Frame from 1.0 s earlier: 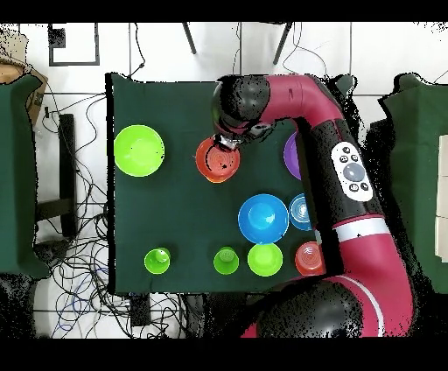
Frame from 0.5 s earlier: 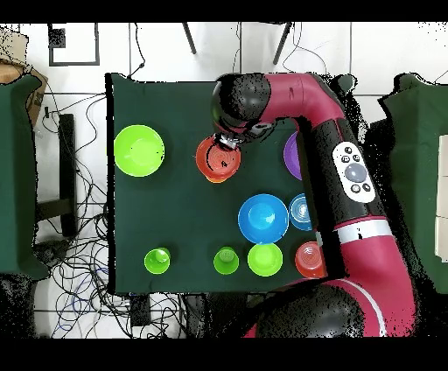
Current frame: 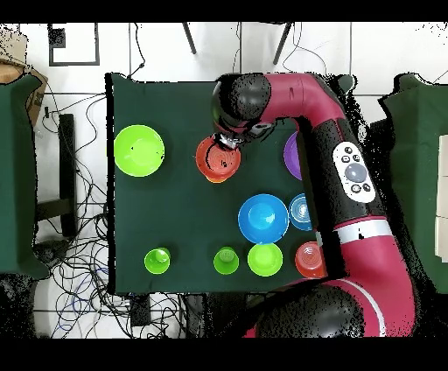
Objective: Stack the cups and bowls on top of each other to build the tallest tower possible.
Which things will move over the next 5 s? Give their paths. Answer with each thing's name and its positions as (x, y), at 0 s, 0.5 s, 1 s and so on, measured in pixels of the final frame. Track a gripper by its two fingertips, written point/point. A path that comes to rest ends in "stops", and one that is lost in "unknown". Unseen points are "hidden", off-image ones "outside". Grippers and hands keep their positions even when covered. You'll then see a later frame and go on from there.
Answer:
red bowl: (218, 157) (216, 156) (217, 153) (217, 150) (216, 149) (215, 151) (215, 152) hidden (253, 132) stops
gripper: (230, 141)/(230, 141) (228, 141)/(228, 141) (229, 137)/(229, 137) (229, 132)/(229, 132) (228, 132)/(228, 132) (228, 133)/(228, 133) (226, 136)/(228, 132) (224, 141)/(230, 128) stops

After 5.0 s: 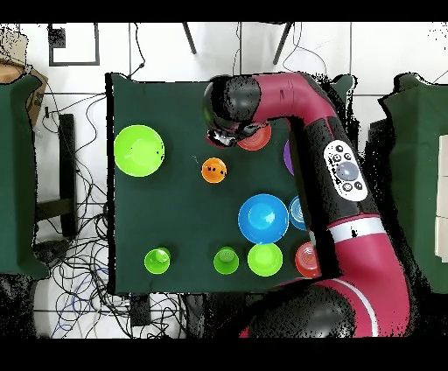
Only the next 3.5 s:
gripper: (222, 141)/(229, 129) (221, 146)/(227, 133) (208, 149)/(213, 136) (215, 144)/(222, 131) (221, 139)/(229, 125) (241, 149)/(248, 137) (240, 157)/(247, 147) (240, 157)/(247, 145)

